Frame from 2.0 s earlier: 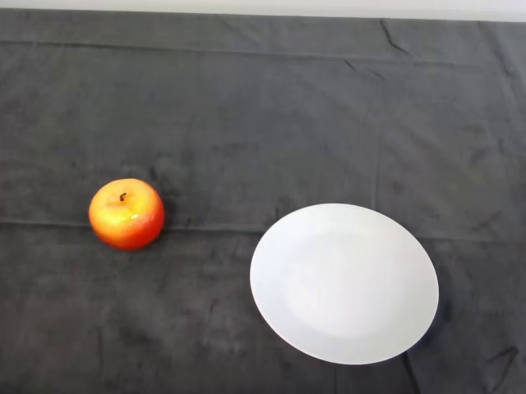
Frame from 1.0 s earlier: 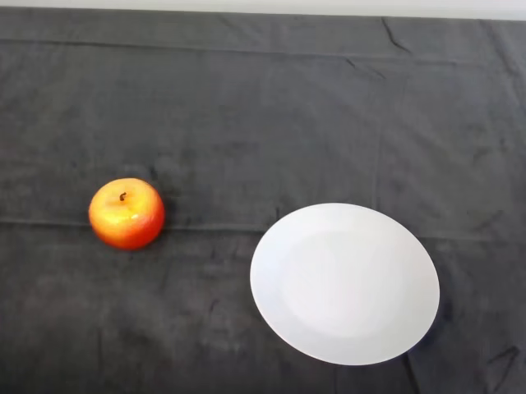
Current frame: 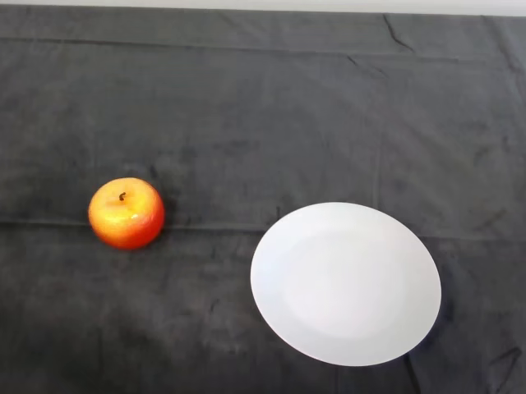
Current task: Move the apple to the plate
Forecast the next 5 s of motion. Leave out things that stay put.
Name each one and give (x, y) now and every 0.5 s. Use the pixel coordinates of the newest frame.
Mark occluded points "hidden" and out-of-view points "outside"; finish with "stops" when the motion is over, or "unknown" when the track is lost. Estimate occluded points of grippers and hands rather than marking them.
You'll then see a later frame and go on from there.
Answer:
red-yellow apple: (127, 214) (127, 214) (127, 214) (127, 214) (134, 216) (136, 232) (144, 196) (194, 146) (282, 172) (327, 227) (327, 259)
robot's left hand: outside (23, 143) (77, 165) (106, 190) (129, 222) (139, 213) (153, 190) (205, 143) (295, 176) (340, 230) (340, 264)

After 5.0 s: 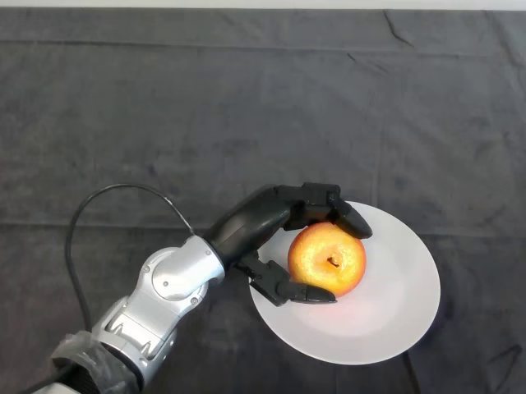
red-yellow apple: (327, 259) (334, 247) (324, 245) stops
robot's left hand: (340, 264) (335, 258) (300, 239) (221, 160) (140, 130) (45, 125) outside outside outside stops

